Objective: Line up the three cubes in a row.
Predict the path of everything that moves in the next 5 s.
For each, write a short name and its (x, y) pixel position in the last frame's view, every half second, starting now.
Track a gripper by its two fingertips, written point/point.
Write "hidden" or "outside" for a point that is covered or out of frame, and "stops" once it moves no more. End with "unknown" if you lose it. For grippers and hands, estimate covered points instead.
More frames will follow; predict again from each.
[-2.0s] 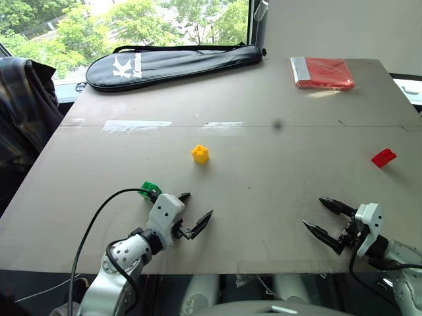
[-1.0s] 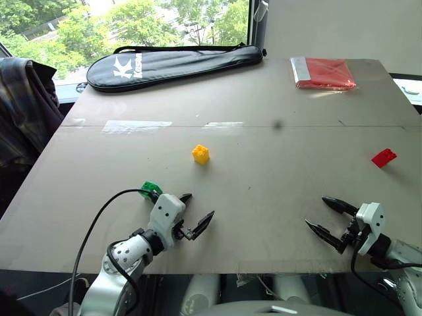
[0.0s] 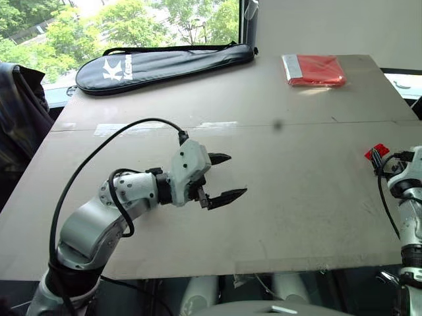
red cube: (377, 153) (374, 153) (368, 152) (347, 157) (318, 166) (295, 182) (289, 185) (291, 185) (292, 183) stops
left gripper: (231, 157)/(247, 189) (235, 154)/(252, 186) (239, 152)/(256, 185) (238, 158)/(254, 191) (232, 166)/(248, 199) (225, 178)/(240, 211) (222, 180)/(236, 214) (226, 178)/(239, 213) (206, 181)/(224, 211) (171, 188)/(195, 209) (137, 195)/(167, 207)
right gripper: (372, 149)/(399, 152) (361, 145)/(386, 145) (360, 146)/(376, 143) (339, 154)/(352, 149) (307, 169)/(320, 160) (288, 190)/(294, 173) (284, 195)/(287, 175) (290, 194)/(290, 167) (298, 192)/(296, 163) (306, 193)/(303, 161) (314, 193)/(310, 159)

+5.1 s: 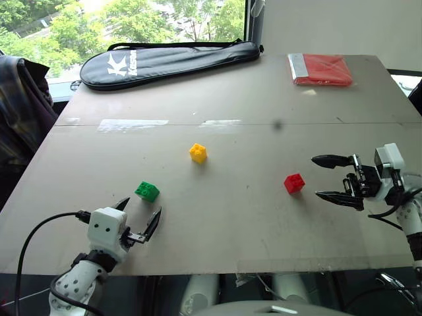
green cube: (147, 192) (148, 192) (161, 190) (218, 184) (257, 186) (263, 185) (265, 187) (265, 187) (264, 185) stops
left gripper: (130, 197)/(161, 207) (136, 192)/(162, 199) (154, 190)/(173, 192) (212, 181)/(227, 191) (253, 181)/(264, 194) (260, 177)/(270, 195) (262, 174)/(268, 201) (249, 173)/(259, 198) (253, 171)/(265, 194) (256, 168)/(271, 190) (238, 165)/(255, 184)
right gripper: (315, 193)/(311, 159) (320, 204)/(314, 166) (323, 209)/(318, 170) (328, 207)/(327, 170) (334, 216)/(339, 182) (335, 213)/(344, 181) (333, 210)/(342, 179) (330, 209)/(339, 177) (329, 208)/(337, 176) (327, 207)/(336, 175) (324, 206)/(333, 175)

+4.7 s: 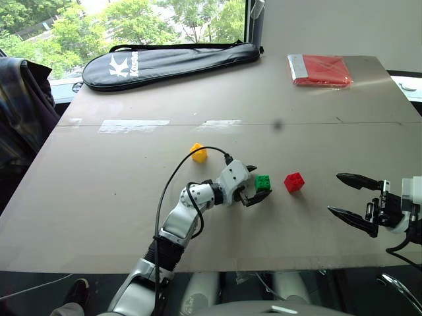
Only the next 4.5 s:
yellow cube: (198, 153) (198, 153) (198, 153) (200, 152) (202, 154) (222, 174) (238, 185) stops
left gripper: (257, 167)/(272, 190) (225, 164)/(244, 181) (192, 160)/(215, 172) (186, 151)/(209, 161) (194, 152)/(211, 159) (218, 170)/(227, 181) (236, 178)/(241, 193) (239, 173)/(241, 195) (227, 174)/(231, 202) (202, 185)/(216, 206)
right gripper: (327, 207)/(336, 175) (321, 206)/(331, 176) (316, 206)/(326, 176) (313, 199)/(325, 172) (313, 195)/(327, 168) (314, 200)/(325, 171) (315, 207)/(324, 176) (315, 207)/(325, 177) (317, 209)/(329, 181) (319, 215)/(333, 191)

